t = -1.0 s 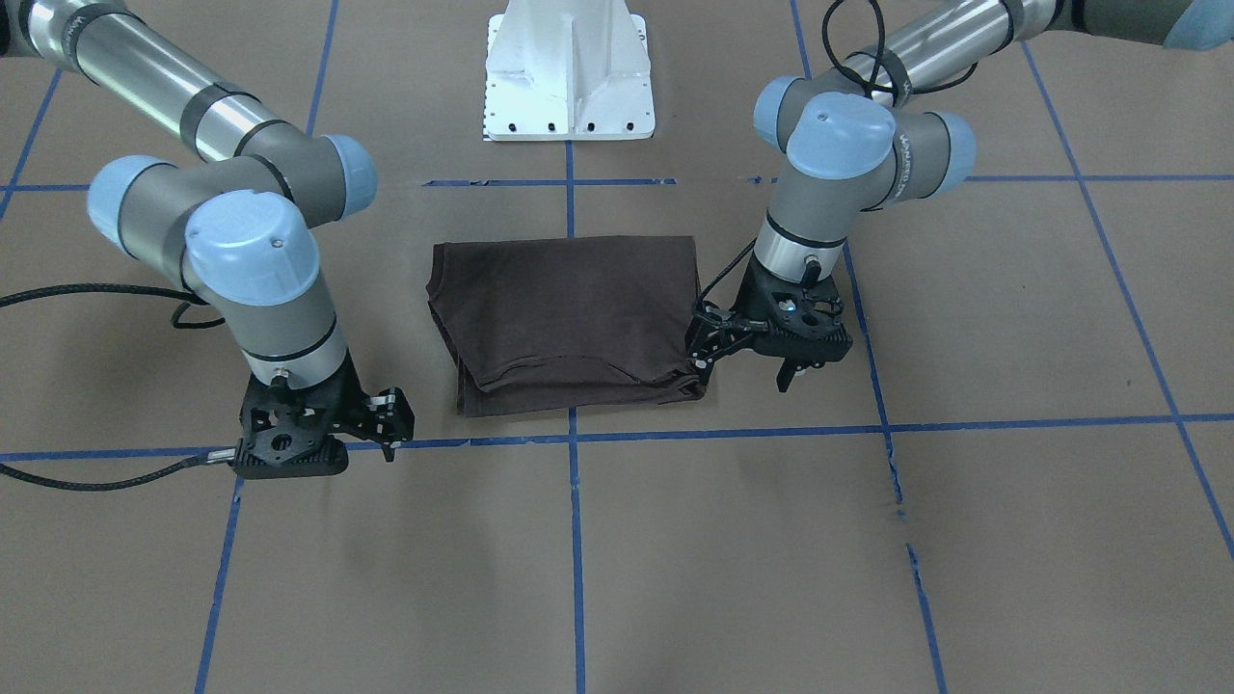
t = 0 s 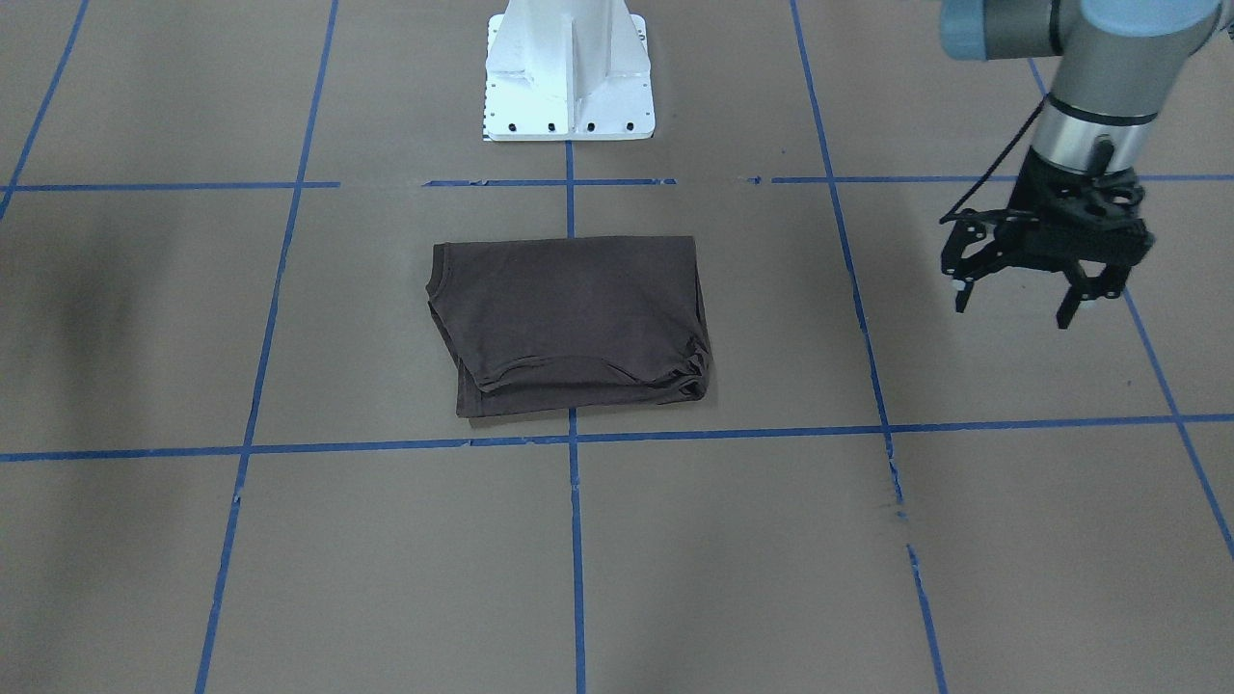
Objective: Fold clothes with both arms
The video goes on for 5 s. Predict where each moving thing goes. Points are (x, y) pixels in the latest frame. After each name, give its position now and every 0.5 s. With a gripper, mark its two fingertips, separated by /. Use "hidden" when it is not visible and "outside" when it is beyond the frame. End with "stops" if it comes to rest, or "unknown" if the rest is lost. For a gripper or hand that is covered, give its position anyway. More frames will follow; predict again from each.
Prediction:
robot's left gripper: (1049, 325)/(956, 310) (1215, 299)/(1119, 291) outside/(1218, 256) outside outside stops

